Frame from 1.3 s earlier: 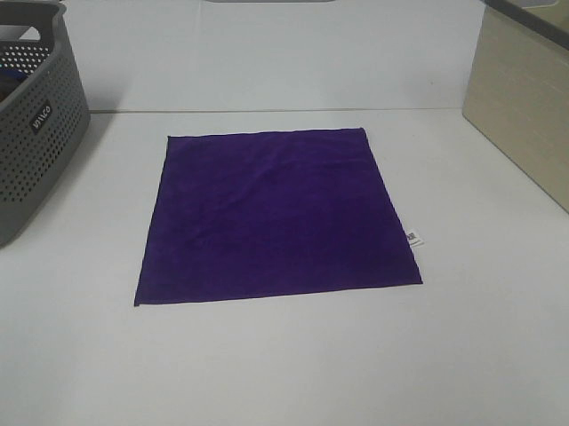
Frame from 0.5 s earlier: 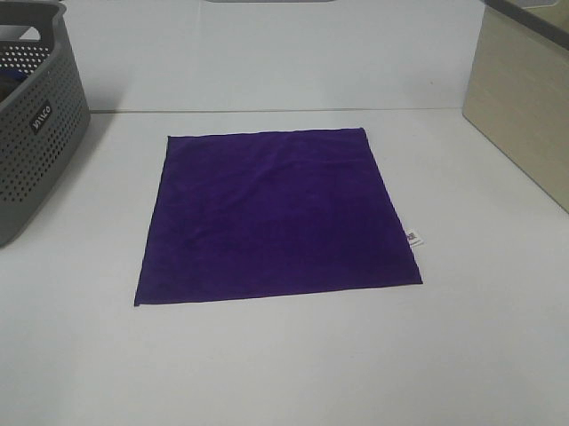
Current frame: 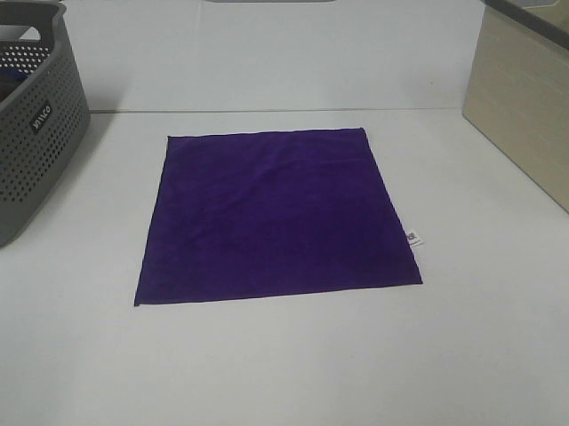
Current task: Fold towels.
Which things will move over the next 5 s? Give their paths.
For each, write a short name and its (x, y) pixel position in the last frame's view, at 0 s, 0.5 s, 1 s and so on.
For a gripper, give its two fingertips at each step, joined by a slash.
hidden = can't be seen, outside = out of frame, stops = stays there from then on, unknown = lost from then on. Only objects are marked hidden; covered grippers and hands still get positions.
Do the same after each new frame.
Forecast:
left gripper: outside outside outside (113, 255)/(45, 280) (121, 257)/(57, 282) (130, 253)/(69, 278) (142, 240)/(84, 268) (159, 243)/(105, 277) (189, 249)/(138, 273) (213, 260)/(193, 269) (208, 270)/(201, 274)
right gripper: outside outside outside (451, 152)/(478, 189) (420, 195)/(460, 221) (400, 224)/(449, 241) (398, 224)/(448, 242) (390, 226)/(437, 249) (368, 234)/(415, 252) (364, 253)/(383, 260) (369, 253)/(375, 254)

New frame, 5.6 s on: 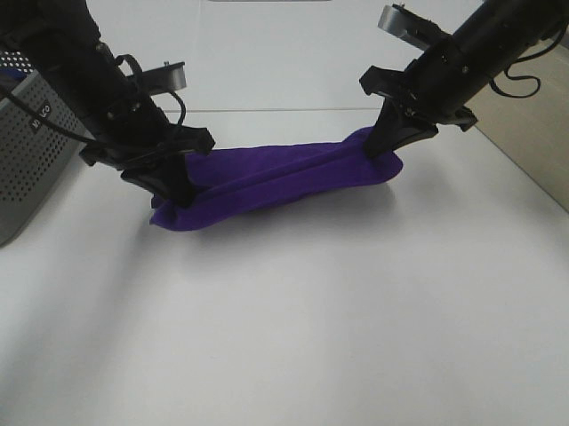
purple towel: (275, 181) (276, 160) (276, 162) (277, 165) (278, 167) (279, 166) (279, 166) (277, 165) (268, 161) (259, 157) (281, 158)
left gripper: (191, 201)/(184, 205) (205, 155)/(199, 158) (205, 153)/(185, 155) (204, 154)/(169, 156) (205, 155)/(159, 158) (210, 159)/(164, 163) (215, 163)/(170, 169) (217, 160)/(177, 167) (213, 144)/(188, 150) (209, 128)/(199, 133) (267, 127)/(260, 131)
right gripper: (368, 152)/(374, 154) (358, 114)/(363, 116) (355, 124)/(372, 126) (352, 138)/(382, 139) (355, 143)/(395, 144) (371, 125)/(417, 124) (388, 108)/(438, 104) (401, 88)/(455, 83) (405, 65)/(461, 62) (410, 42)/(468, 41) outside

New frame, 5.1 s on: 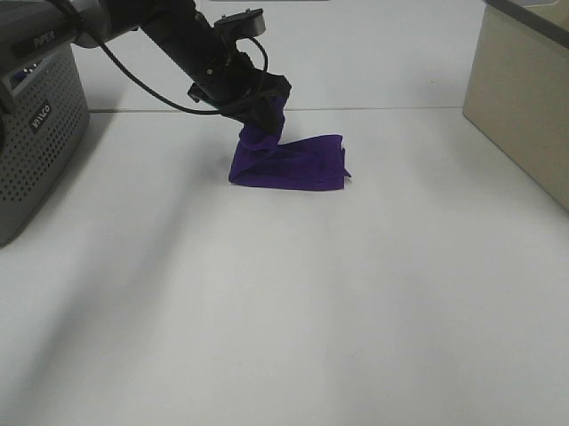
left gripper: (276, 127)/(270, 131) (320, 110)/(287, 114) (325, 90)/(280, 89) (208, 64)/(157, 50) outside outside outside outside outside outside outside

